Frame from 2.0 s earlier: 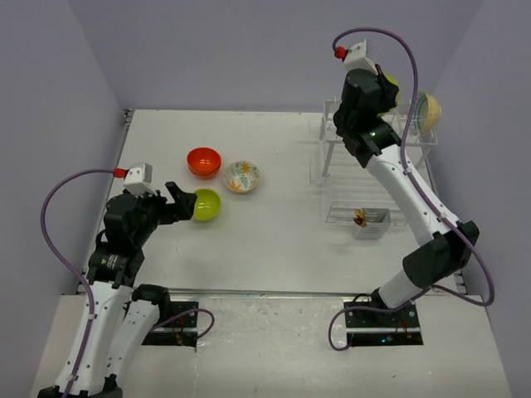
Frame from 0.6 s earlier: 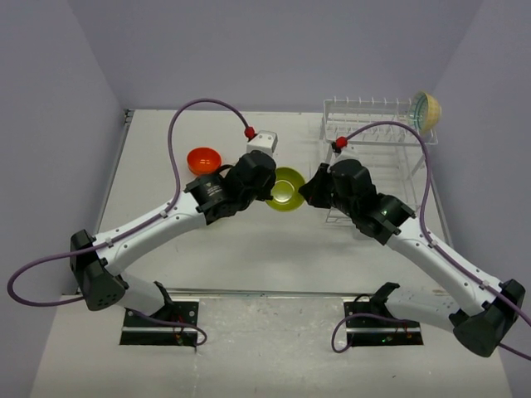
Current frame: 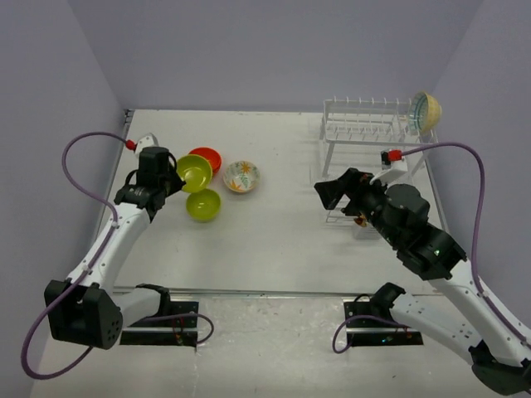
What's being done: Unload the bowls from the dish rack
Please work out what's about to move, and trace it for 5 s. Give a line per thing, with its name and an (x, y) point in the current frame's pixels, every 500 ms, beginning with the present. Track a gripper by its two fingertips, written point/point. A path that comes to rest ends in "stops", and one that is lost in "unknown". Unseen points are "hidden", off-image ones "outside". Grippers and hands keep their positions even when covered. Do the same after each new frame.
lime green bowl: (193, 173) (202, 196) (203, 200) stops
robot's left gripper: (178, 180)/(178, 180) (188, 201)/(188, 201) (189, 205)/(189, 205) (188, 205)/(188, 205) (185, 204)/(194, 200) (163, 185)/(191, 174) (150, 199)/(181, 191) (155, 198)/(185, 192) stops
robot's right gripper: (316, 184)/(340, 186) (316, 196)/(342, 198) (317, 197)/(344, 198) (315, 201)/(341, 202) (314, 201)/(341, 202) (312, 198)/(340, 198) (378, 134)/(413, 141) (410, 108)/(439, 102) (429, 102)/(453, 97) (431, 107)/(438, 105) (439, 105)/(439, 105)

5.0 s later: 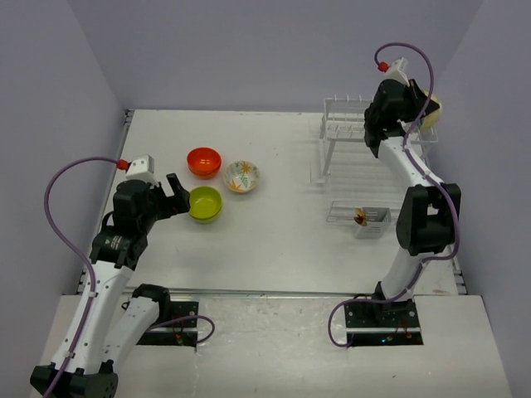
yellow bowl with teal pattern: (426, 110) (433, 101) (413, 84) (293, 108) (247, 162) (239, 169) (240, 170) (238, 171) (238, 176) stops
robot's left gripper: (157, 199)/(187, 193) (157, 199)/(187, 193) (152, 197)/(183, 192) (140, 197)/(171, 191) (142, 199)/(173, 192) (142, 198)/(174, 192) (143, 198)/(175, 191) (144, 198)/(175, 191) (145, 198)/(176, 192) (145, 198)/(176, 192) (136, 200)/(168, 190)
robot's right gripper: (439, 105)/(439, 105) (448, 96)/(448, 96) (430, 74)/(430, 74) (306, 105)/(306, 105) (262, 161)/(262, 161) (254, 170)/(254, 170) (256, 170)/(256, 170) (252, 170)/(254, 170) (246, 175)/(254, 174) (247, 161)/(267, 160) (314, 168)/(345, 169)

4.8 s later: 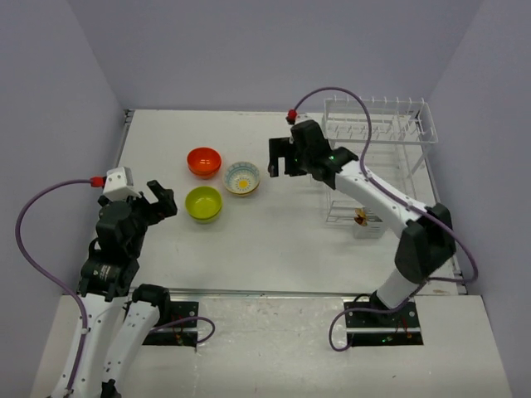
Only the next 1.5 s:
robot's left gripper: (139, 199)/(170, 190) (136, 202)/(168, 192) (121, 208)/(153, 194) (110, 215)/(141, 198)
robot's right gripper: (271, 168)/(297, 166) (368, 187)/(400, 194) (379, 210)/(411, 218) (378, 210)/(410, 218)

